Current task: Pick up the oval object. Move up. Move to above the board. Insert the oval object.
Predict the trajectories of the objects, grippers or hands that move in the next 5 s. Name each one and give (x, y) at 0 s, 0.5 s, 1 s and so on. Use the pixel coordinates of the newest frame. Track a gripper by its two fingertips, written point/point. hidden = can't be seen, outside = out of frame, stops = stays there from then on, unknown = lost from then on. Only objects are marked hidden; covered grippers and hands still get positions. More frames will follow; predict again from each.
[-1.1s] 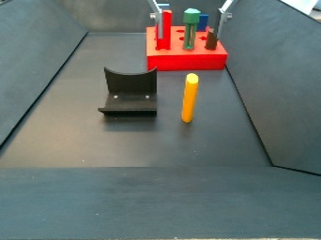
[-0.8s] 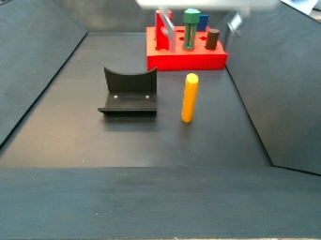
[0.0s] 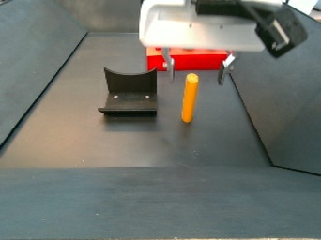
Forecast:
yellow-orange oval peg: (190, 98) (190, 98) (191, 97) (196, 95) (193, 92) (192, 79) (197, 55) (202, 24) (205, 2) (200, 1) hidden
gripper: (175, 82)/(216, 84) (177, 94)/(218, 95) (186, 93)/(210, 94) (187, 89)/(205, 90) (184, 87)/(202, 88) (184, 72)/(203, 73) (186, 49)/(206, 52) (192, 14)/(213, 18) outside outside outside

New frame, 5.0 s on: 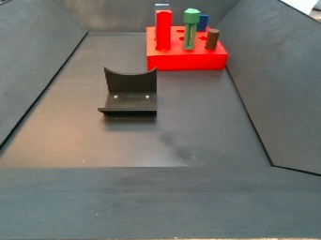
yellow-orange oval peg: hidden hidden hidden hidden hidden hidden hidden (182, 7) (181, 10) (180, 14) (181, 18)
gripper: outside outside outside outside outside outside outside outside/(185, 1) (182, 5)/(184, 9) (181, 8)/(183, 12) (182, 10)/(184, 14)

